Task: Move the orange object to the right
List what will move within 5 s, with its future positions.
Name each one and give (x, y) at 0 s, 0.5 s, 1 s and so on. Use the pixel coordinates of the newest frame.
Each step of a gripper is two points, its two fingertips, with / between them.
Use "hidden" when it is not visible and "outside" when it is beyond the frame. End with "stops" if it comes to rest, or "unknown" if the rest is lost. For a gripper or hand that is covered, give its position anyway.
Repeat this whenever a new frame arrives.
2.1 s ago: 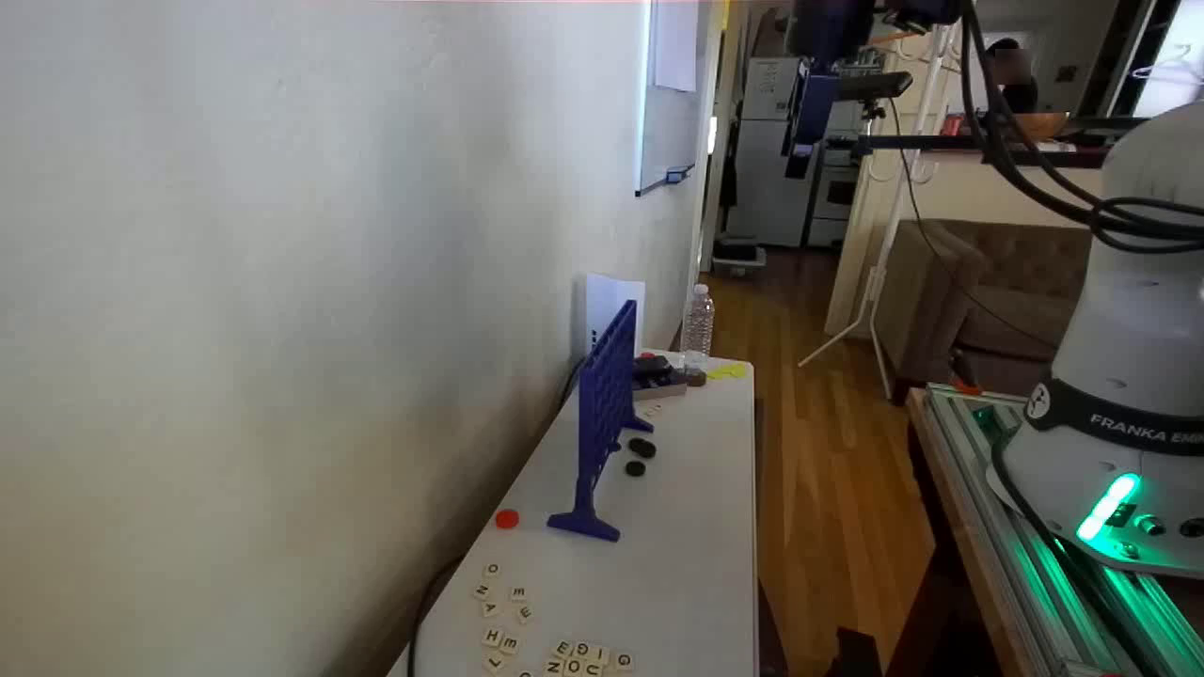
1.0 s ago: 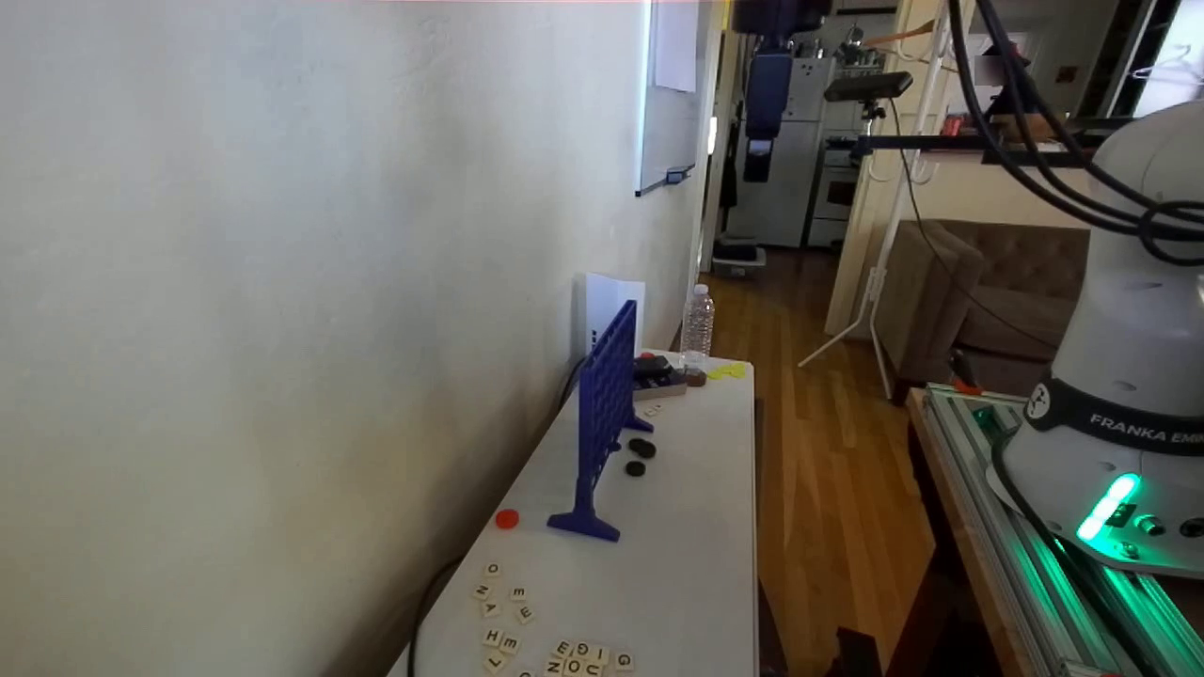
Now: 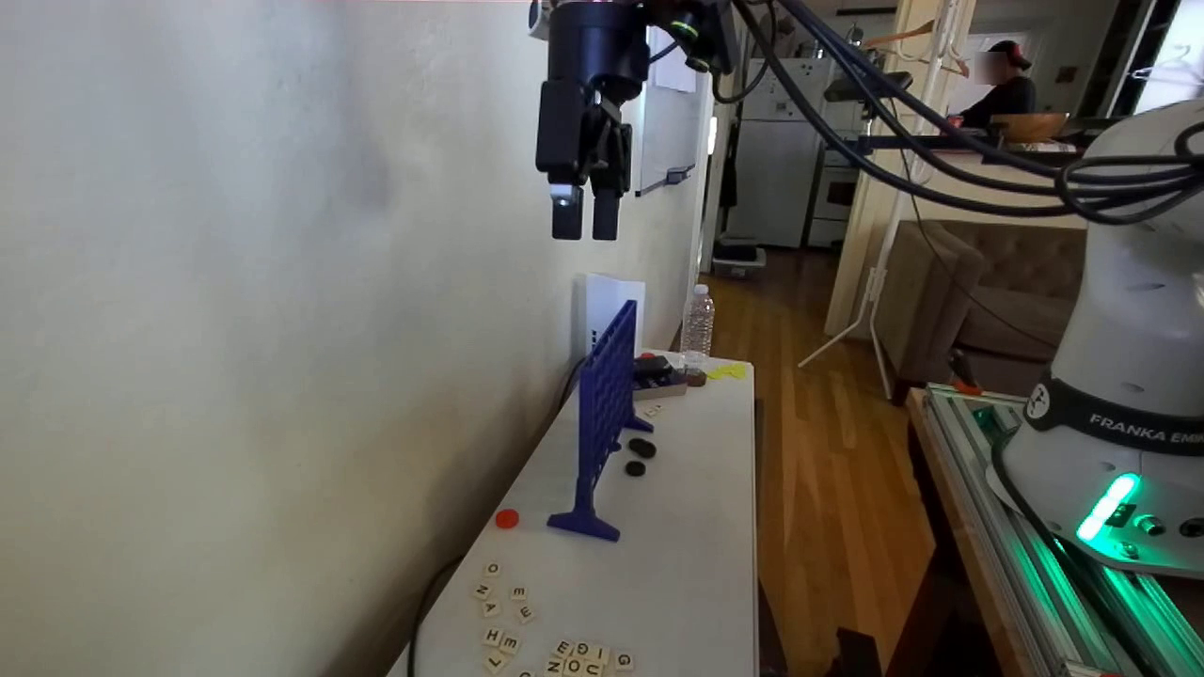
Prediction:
gripper: (604, 238)/(569, 239) (564, 286)/(505, 294) (510, 324)/(443, 342) (517, 359)/(465, 387) (518, 388)/(469, 422) (516, 407)/(469, 442) (515, 413)/(470, 446) (531, 432)/(494, 473) (547, 437)/(512, 484) (530, 455)/(493, 503) (524, 471)/(484, 519)

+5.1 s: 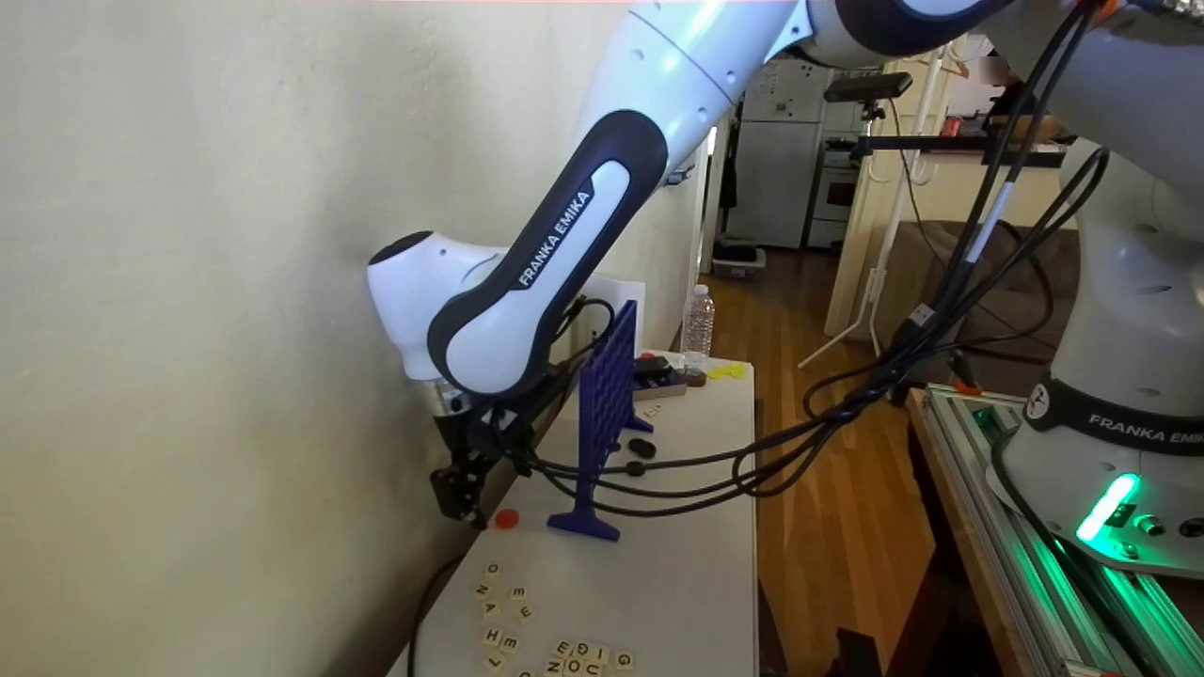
gripper: (524, 472)/(484, 520) (530, 469)/(484, 515) (540, 469)/(486, 509) (539, 493)/(476, 521) (528, 485)/(462, 502) (534, 482)/(470, 497) (541, 497)/(478, 504) (534, 508)/(474, 508) (535, 512)/(476, 509) (534, 515)/(476, 511) (524, 516)/(483, 513)

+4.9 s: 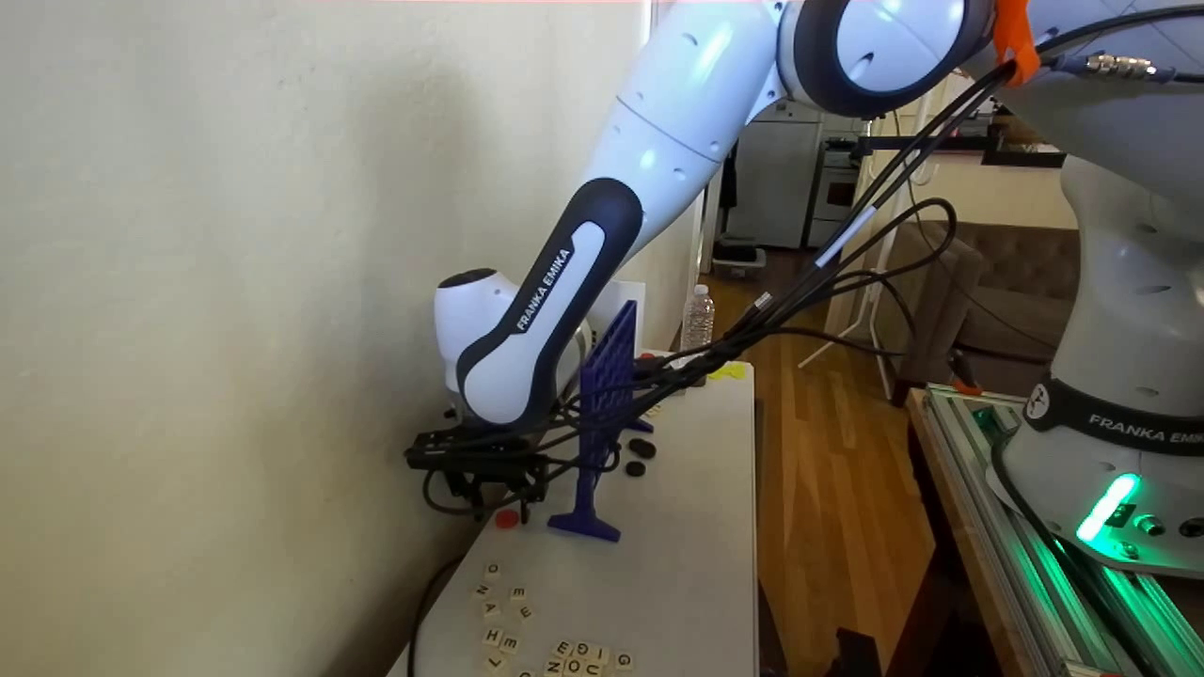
orange disc: (506, 519) (503, 519) (499, 519) (502, 518) (526, 512) (541, 505) (575, 471) (567, 432) (557, 394) (536, 351) (526, 290)
gripper: (525, 516)/(483, 513) (520, 516)/(486, 513) (514, 516)/(490, 514) (515, 516)/(491, 515) (545, 508)/(518, 512) (556, 501)/(523, 510) (589, 465)/(562, 474) (589, 434)/(566, 436) (565, 399)/(540, 392) (540, 356)/(516, 347) (535, 276)/(510, 266)

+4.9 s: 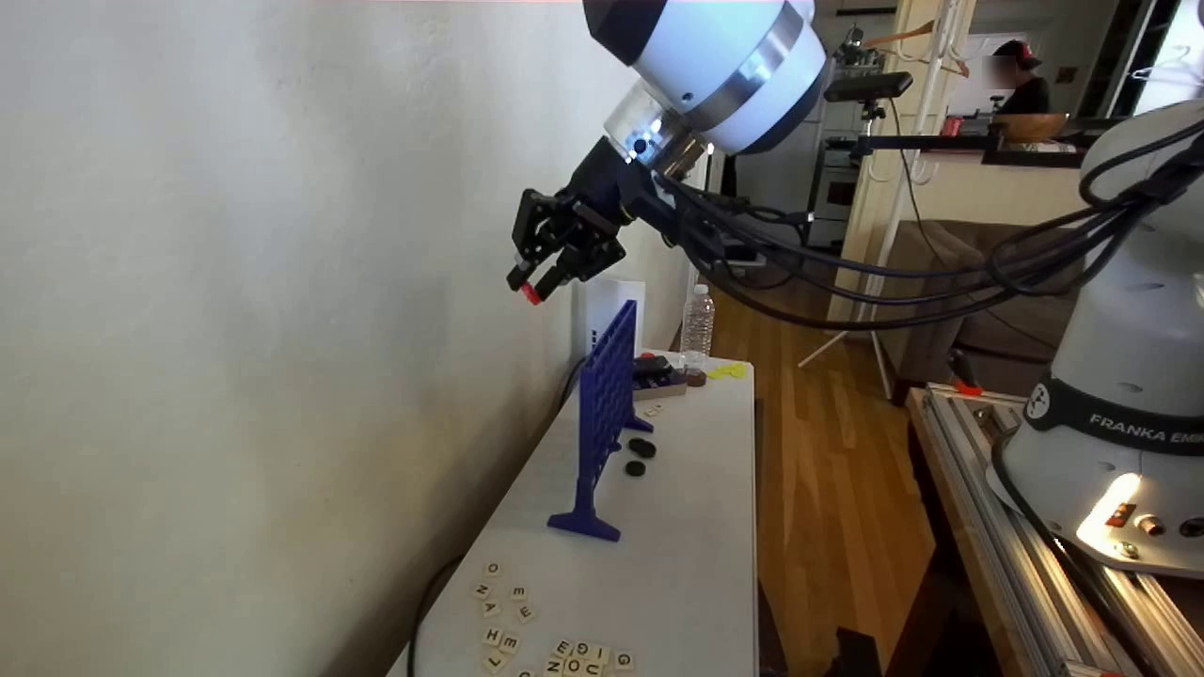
orange disc: (529, 293) (520, 281) (529, 323) (521, 292) (551, 246) (611, 268) (624, 276) (626, 270) (638, 263) (645, 260) (648, 264)
gripper: (537, 294)/(513, 285) (523, 274)/(501, 268) (538, 330)/(521, 331) (521, 311)/(504, 311) (551, 239)/(538, 230) (614, 271)/(606, 262) (625, 277)/(617, 268) (625, 272)/(617, 263) (645, 260)/(637, 250) stops

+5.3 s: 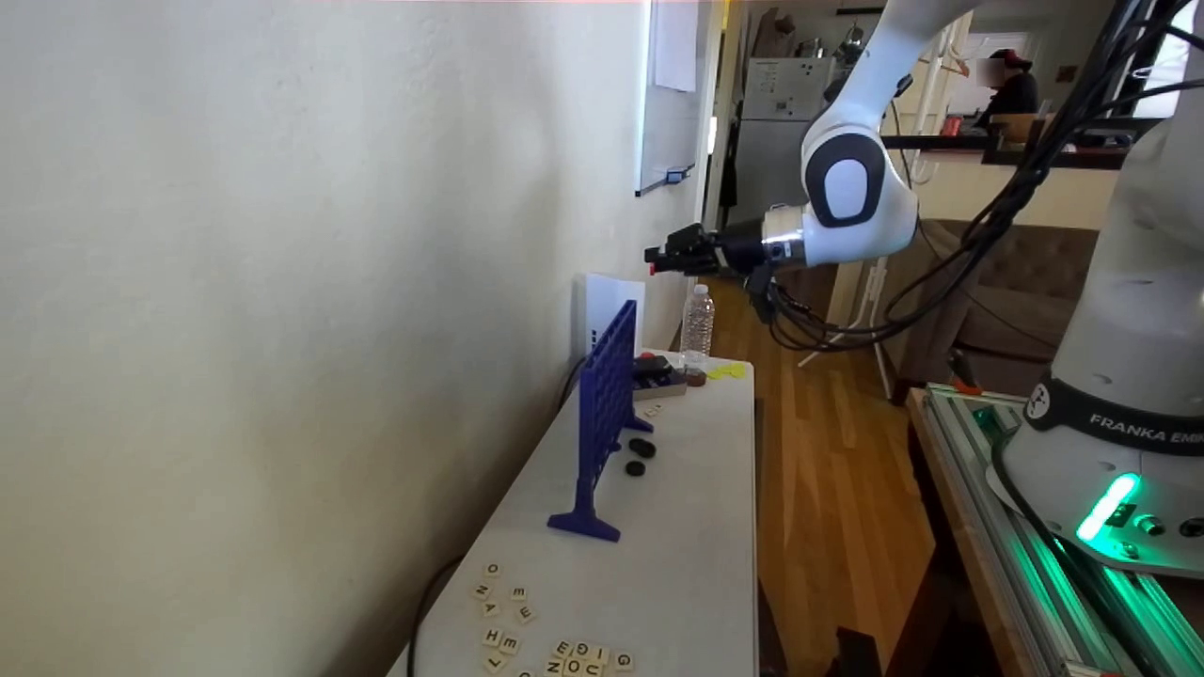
orange disc: (653, 267) (653, 271) (649, 269) (632, 260) (632, 263) (629, 273) (627, 283) (625, 292) stops
gripper: (653, 268)/(646, 259) (653, 269)/(646, 262) (649, 268)/(642, 262) (632, 255)/(626, 250) (632, 260)/(626, 257) (632, 273)/(626, 271) (624, 279)/(618, 278) (624, 288)/(617, 287) stops

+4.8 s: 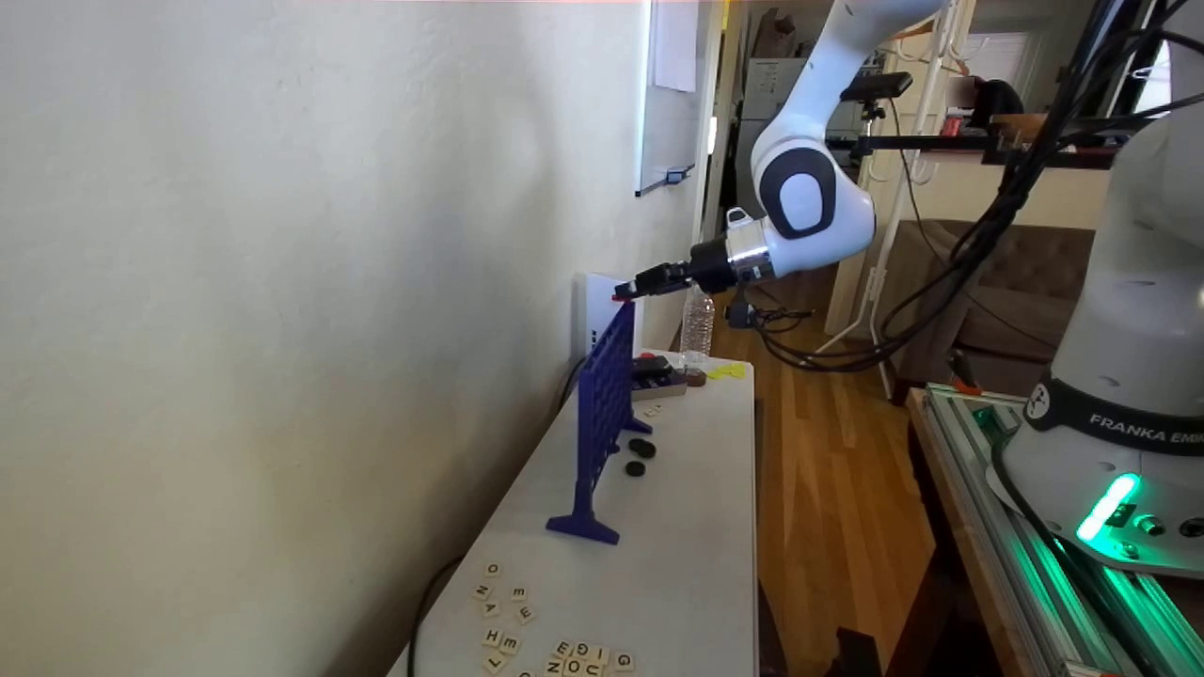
orange disc: (623, 299) (624, 294) (624, 290) (628, 291) (675, 275) (667, 341) (668, 348) (670, 350) (675, 378) (684, 401) (685, 402)
gripper: (626, 297)/(618, 295) (625, 297)/(618, 295) (627, 290)/(620, 289) (632, 289)/(624, 287) (679, 274)/(671, 272) (669, 342)/(662, 344) (673, 332)/(665, 338) (672, 340)/(664, 346) (678, 373)/(670, 379) (690, 393)/(681, 400) (691, 398)/(680, 403)

